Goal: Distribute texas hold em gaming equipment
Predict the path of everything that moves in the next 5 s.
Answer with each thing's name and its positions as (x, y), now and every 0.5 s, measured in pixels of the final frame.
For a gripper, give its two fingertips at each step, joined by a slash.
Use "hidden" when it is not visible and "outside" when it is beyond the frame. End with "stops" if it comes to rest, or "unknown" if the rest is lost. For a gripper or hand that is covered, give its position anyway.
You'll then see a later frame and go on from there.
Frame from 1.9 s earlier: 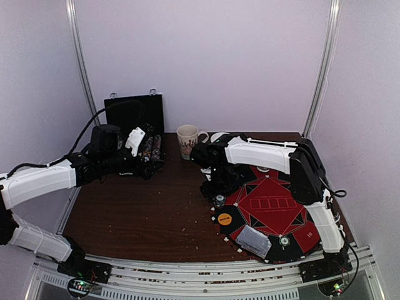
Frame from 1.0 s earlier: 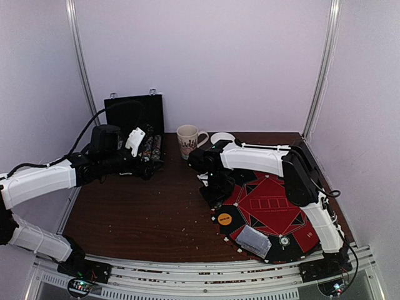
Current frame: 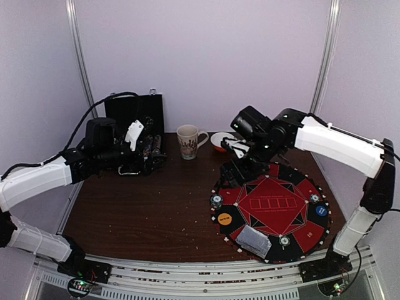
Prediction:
deck of blue-backed cards: (253, 241) (253, 241) (253, 241) (253, 241) (253, 241) (253, 242) (253, 243) (245, 246) (231, 248) (222, 244) (212, 241)
blue-backed playing card: (253, 240) (253, 240) (253, 240) (253, 240) (253, 240) (253, 241) (253, 242) (245, 245) (231, 247) (222, 243) (212, 240)
dark poker chip with white centre: (284, 241) (284, 241) (284, 241) (284, 241) (284, 241) (284, 241) (284, 241) (284, 241) (284, 241) (289, 237) (294, 232)
left gripper: (152, 171)/(166, 158) (202, 217)/(220, 197) (240, 244)/(262, 225) (246, 250)/(264, 231) (247, 252)/(262, 234) (248, 252)/(261, 235) (247, 252)/(259, 236) (240, 253)/(250, 238) (227, 254)/(236, 240) (218, 250)/(226, 236) (209, 247)/(216, 232)
right gripper: (222, 180)/(235, 187) (247, 211)/(260, 216) (267, 219)/(280, 224) (270, 215)/(284, 222) (271, 215)/(286, 221) (271, 214)/(288, 220) (272, 213)/(291, 218) (279, 217)/(297, 217) (279, 237)/(293, 238) (284, 234)/(296, 235) (289, 230)/(300, 231)

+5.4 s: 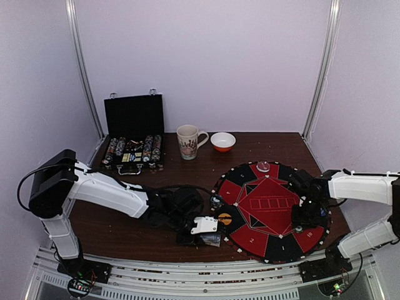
deck of blue-backed cards: (205, 238) (203, 237) (201, 236) (201, 236) (201, 236) (201, 236) (199, 237) (199, 236) (196, 232) (193, 220) (190, 202)
blue-backed playing card: (205, 237) (203, 236) (201, 235) (201, 235) (201, 235) (201, 235) (199, 236) (199, 235) (196, 231) (193, 219) (190, 201)
dark poker chip with white centre: (298, 229) (308, 208) (316, 191) (316, 196) stops
left gripper: (202, 244)/(208, 229) (200, 243)/(206, 229) (199, 242)/(205, 228) (199, 242)/(205, 228) (199, 242)/(205, 228) (198, 243)/(205, 228) (197, 247)/(203, 229) (197, 245)/(204, 228) (195, 240)/(201, 224) (191, 227)/(197, 212) (188, 209)/(195, 194)
right gripper: (294, 227)/(304, 227) (304, 206)/(313, 208) (311, 188)/(321, 191) (311, 194)/(321, 196) (311, 194)/(321, 196) (309, 192)/(324, 196) (303, 179)/(318, 185) (293, 179)/(307, 183) (271, 178)/(281, 181) (232, 179)/(238, 185) (202, 180)/(205, 191)

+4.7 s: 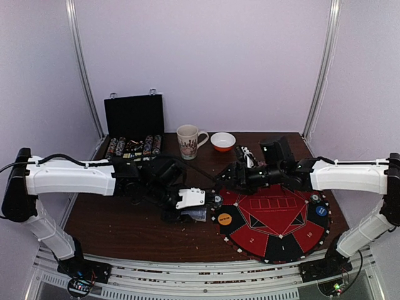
deck of blue-backed cards: (192, 213) (189, 200) (187, 196) (186, 195) stops
blue-backed playing card: (192, 212) (189, 199) (187, 195) (186, 194) (186, 194) (185, 194) (184, 193) (185, 193) (187, 194) (188, 194) (191, 194)
left gripper: (190, 221)/(196, 205) (188, 208)/(194, 192) (186, 204)/(192, 189) (184, 203)/(190, 187) (185, 206)/(190, 187) (182, 204)/(188, 187) stops
right gripper: (214, 180)/(218, 188) (200, 181)/(202, 191) (195, 183)/(197, 193) (191, 184)/(192, 194) (191, 186)/(189, 194) (189, 184)/(190, 193) (189, 185)/(190, 193) (191, 186)/(192, 192) (194, 187)/(195, 191) (196, 188)/(197, 192) (199, 189)/(200, 192)

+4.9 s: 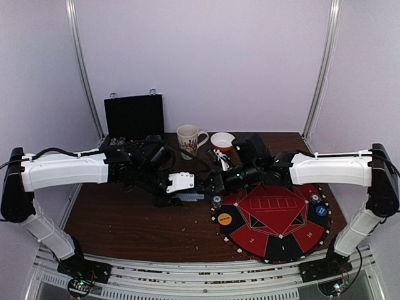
deck of blue-backed cards: (184, 195) (183, 195) (182, 194) (182, 193) (182, 191) (184, 188) (185, 185) (184, 184) stops
blue-backed playing card: (190, 194) (196, 193) (216, 170) (260, 169) (272, 184) (276, 189) (276, 192) (277, 197) (252, 217) (234, 236) (235, 233)
blue-backed playing card: hidden hidden (183, 193) (182, 192) (183, 191) (184, 188) (186, 185) (185, 183) stops
left gripper: (181, 204)/(188, 188) (181, 204)/(188, 188) (181, 203)/(188, 186) (181, 202)/(187, 185) (181, 201)/(187, 184) (182, 198)/(188, 181) (184, 195)/(189, 178) (184, 194)/(189, 176) stops
right gripper: (198, 189)/(199, 192) (204, 187)/(205, 190) (223, 170)/(225, 173) (266, 168)/(267, 171) (278, 182)/(279, 185) (282, 187)/(283, 190) (282, 190)/(283, 192) (282, 194)/(284, 197) (258, 214)/(260, 216) (241, 232)/(244, 234) (241, 229)/(244, 230)

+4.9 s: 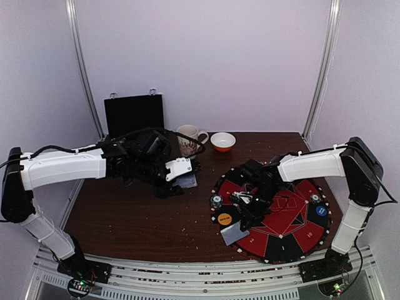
blue-backed playing card: (183, 181) (183, 181) (184, 181) (185, 179) (187, 178) (189, 178) (188, 178) (189, 177) (190, 177) (193, 175) (196, 172)
left gripper: (182, 192)/(187, 174) (182, 192)/(187, 174) (183, 192)/(188, 174) (185, 190)/(189, 172) (187, 190)/(190, 171) (188, 190)/(191, 171) (188, 190)/(191, 171) (187, 189)/(191, 171) (187, 189)/(191, 171) stops
right gripper: (241, 229)/(243, 231) (242, 228)/(247, 228) (249, 198)/(257, 200) (255, 183)/(262, 185) (223, 171)/(226, 176) (196, 166)/(197, 174) (190, 171)/(190, 179) (193, 171)/(193, 177) (195, 172)/(196, 175) (197, 170)/(198, 173) (202, 170)/(203, 172)

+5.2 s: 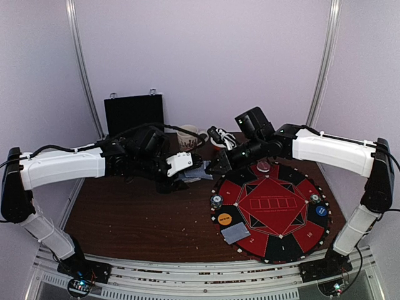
blue-backed playing card: (198, 170) (234, 157) (288, 156) (312, 213) (323, 226) (324, 227) (324, 226) (325, 227) (325, 227) (325, 227) (318, 221)
right gripper: (205, 170)/(206, 172) (241, 157)/(243, 160) (294, 154)/(295, 156) (317, 209)/(319, 211) (327, 220)/(329, 221) (327, 222)/(334, 223) (314, 221)/(324, 219) (315, 228)/(325, 224) (316, 229)/(326, 225) (316, 225)/(327, 223) (311, 216)/(323, 214)

